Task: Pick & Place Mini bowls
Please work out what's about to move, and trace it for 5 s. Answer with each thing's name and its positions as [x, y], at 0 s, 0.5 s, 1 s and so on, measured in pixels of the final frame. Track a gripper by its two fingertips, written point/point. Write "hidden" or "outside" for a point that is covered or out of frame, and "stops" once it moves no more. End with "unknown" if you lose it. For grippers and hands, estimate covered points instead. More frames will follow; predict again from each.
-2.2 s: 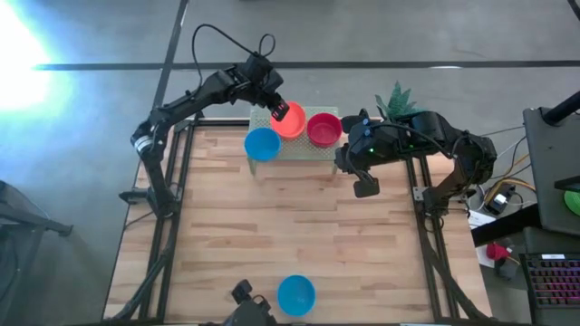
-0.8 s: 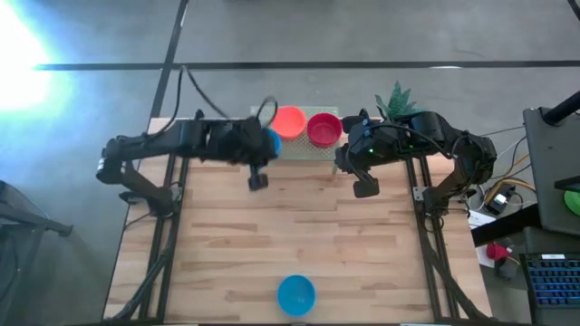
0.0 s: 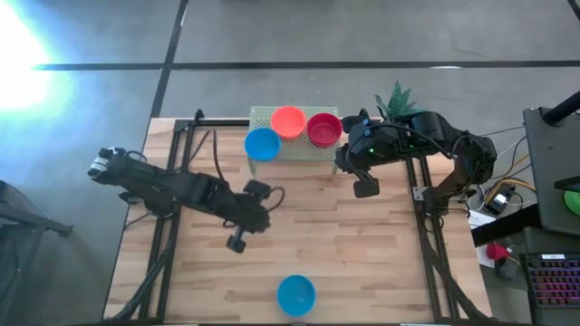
blue mini bowl: [296, 295] [296, 295] [296, 295] [296, 295] [296, 295] [296, 295] [296, 295] [296, 295] [295, 293] [292, 290] [288, 283]
robot's left gripper: [269, 224]/[269, 224] [276, 233]/[276, 233] [280, 238]/[280, 238] [285, 240]/[283, 246] [285, 248]/[283, 253] [292, 264]/[290, 269] [295, 273]/[293, 278] [297, 274]/[295, 279] [296, 274]/[295, 279] [295, 275]/[294, 279] [293, 279]/[293, 279]
robot's right gripper: [336, 162]/[336, 162] [336, 162]/[336, 162] [339, 176]/[339, 176] stops

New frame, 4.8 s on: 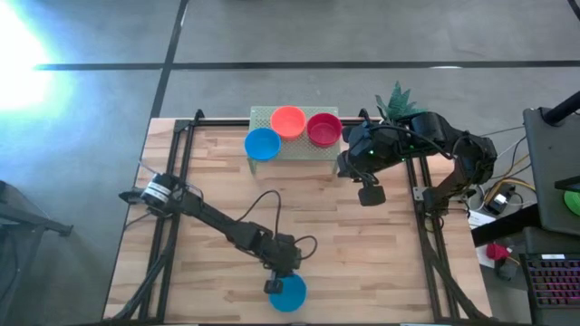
blue mini bowl: [287, 292] [289, 269] [288, 240] [279, 183] [267, 139] [263, 138] stops
robot's left gripper: [293, 277]/[293, 278] [291, 275]/[291, 275] [291, 225]/[291, 225] [275, 167]/[275, 167] [257, 124]/[257, 124] [251, 122]/[251, 122] [247, 126]/[248, 126] [248, 126]/[249, 126] [249, 127]/[250, 127] [248, 124]/[251, 127] [251, 113]/[254, 115]

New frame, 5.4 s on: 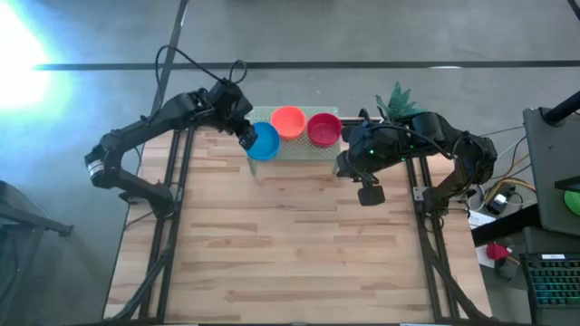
robot's left gripper: [254, 128]/[254, 128] [252, 132]/[252, 132] [260, 119]/[260, 119] [263, 121]/[263, 121] [249, 116]/[249, 116] [235, 144]/[235, 144] [221, 153]/[221, 153] [208, 162]/[208, 162] [192, 162]/[192, 162] [178, 156]/[178, 156] [188, 156]/[188, 156]
robot's right gripper: [338, 176]/[338, 176] [338, 176]/[338, 176] [338, 176]/[338, 176] [339, 176]/[339, 176] [343, 174]/[343, 174] [359, 191]/[359, 191] [376, 193]/[376, 193] [402, 185]/[402, 185] [420, 181]/[420, 181] [430, 177]/[430, 177] [411, 180]/[411, 180]

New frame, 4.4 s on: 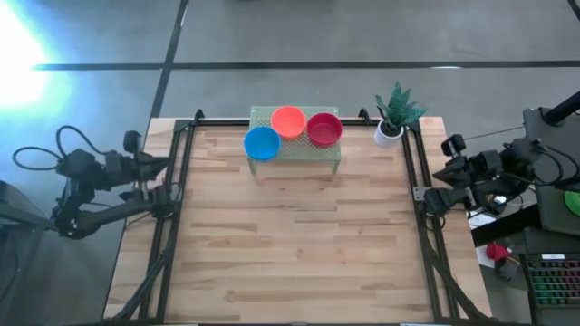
robot's left gripper: [179, 159]/[179, 159] [182, 155]/[182, 155] [209, 165]/[209, 165] [222, 175]/[222, 175] [224, 179]/[224, 179] [227, 180]/[227, 180] stops
robot's right gripper: [432, 176]/[432, 176] [417, 179]/[417, 179] [390, 192]/[390, 192] [376, 201]/[376, 201] [371, 204]/[371, 204] stops

